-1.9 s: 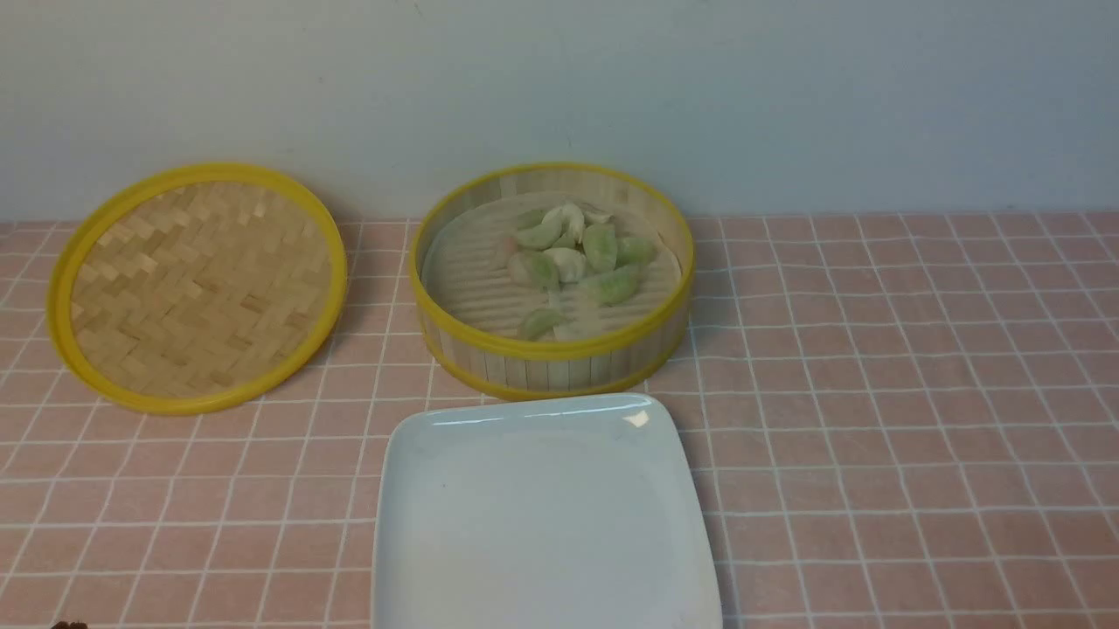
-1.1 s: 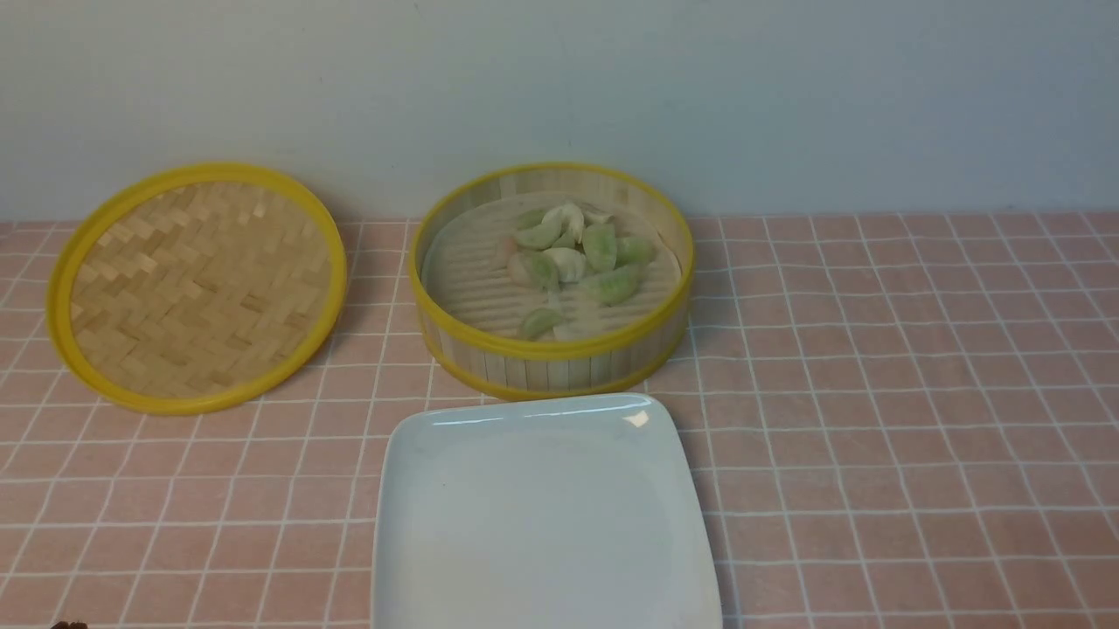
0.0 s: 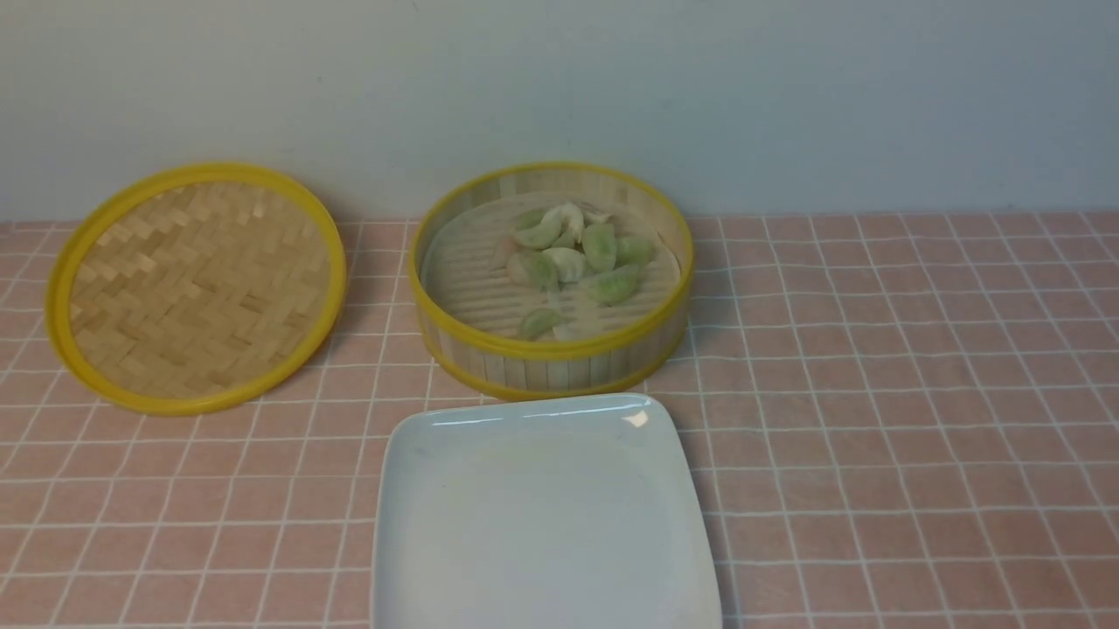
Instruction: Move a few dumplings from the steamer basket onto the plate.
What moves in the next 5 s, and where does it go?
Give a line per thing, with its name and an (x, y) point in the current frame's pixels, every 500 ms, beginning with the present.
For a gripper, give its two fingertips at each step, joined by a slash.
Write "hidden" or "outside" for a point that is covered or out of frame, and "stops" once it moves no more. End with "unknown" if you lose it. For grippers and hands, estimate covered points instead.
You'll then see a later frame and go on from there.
green dumpling: (544, 323) (544, 323) (544, 323) (544, 323) (544, 323) (535, 285) (508, 288) (487, 429) (481, 551) (477, 566) (477, 566)
robot's left gripper: outside (73, 386)/(73, 386) (249, 390)/(249, 390) (470, 255)/(472, 256) (526, 286)/(571, 308) (540, 309)/(555, 317) (521, 163)/(541, 170) (484, 480)/(505, 490) (478, 508)/(530, 539) (384, 423)/(384, 423) (178, 359)/(178, 359)
robot's right gripper: outside outside outside (1062, 451)/(1063, 451) (1068, 468)/(1069, 468) (1068, 471)/(1070, 471) (1052, 475)/(1054, 475) (1050, 467)/(1052, 467) (953, 314)/(955, 314) (688, 191)/(709, 185) (583, 296)/(631, 275)

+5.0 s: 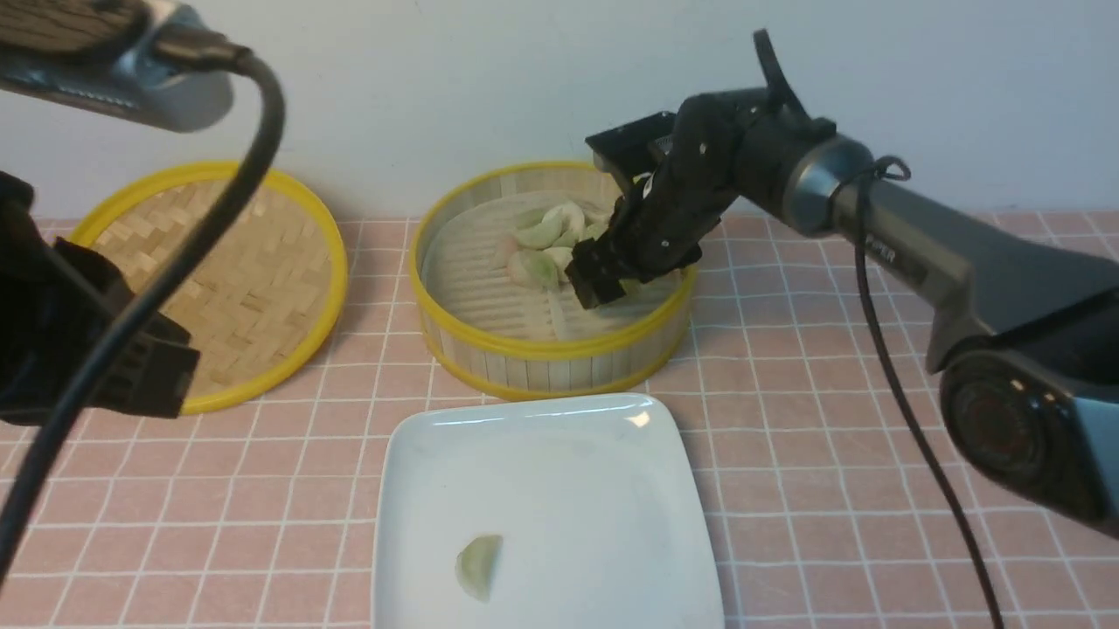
green dumpling: (610, 287) (603, 278) (598, 382) (594, 478) (589, 545) (614, 566) stops
robot's left gripper: (168, 355)/(168, 355) (150, 352)/(150, 352) stops
robot's right gripper: (583, 301)/(631, 279) (582, 280)/(621, 262) (557, 191)/(603, 175) (588, 518)/(633, 492) (544, 452)/(607, 425) (603, 179)/(655, 154) (562, 229)/(605, 209) (591, 244)/(626, 211) (602, 272)/(630, 236) (619, 255)/(629, 244) (637, 188)/(650, 177)

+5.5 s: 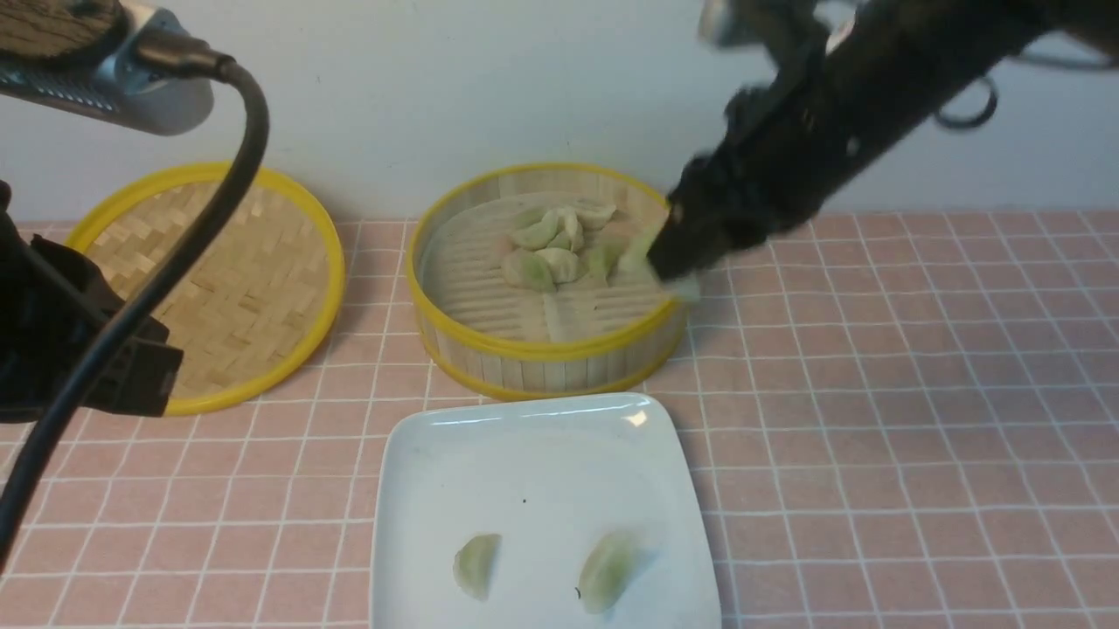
green dumpling: (663, 267) (605, 437) (570, 538) stops
robot's left gripper: (144, 349)/(144, 349) (144, 349)/(144, 349) (141, 348)/(141, 348) (167, 337)/(167, 337) (75, 327)/(75, 327) (29, 534)/(29, 534) (95, 561)/(95, 561) outside stops
robot's right gripper: (655, 276)/(672, 269) (555, 486)/(602, 460) (756, 264)/(765, 260) outside outside outside outside outside outside outside outside

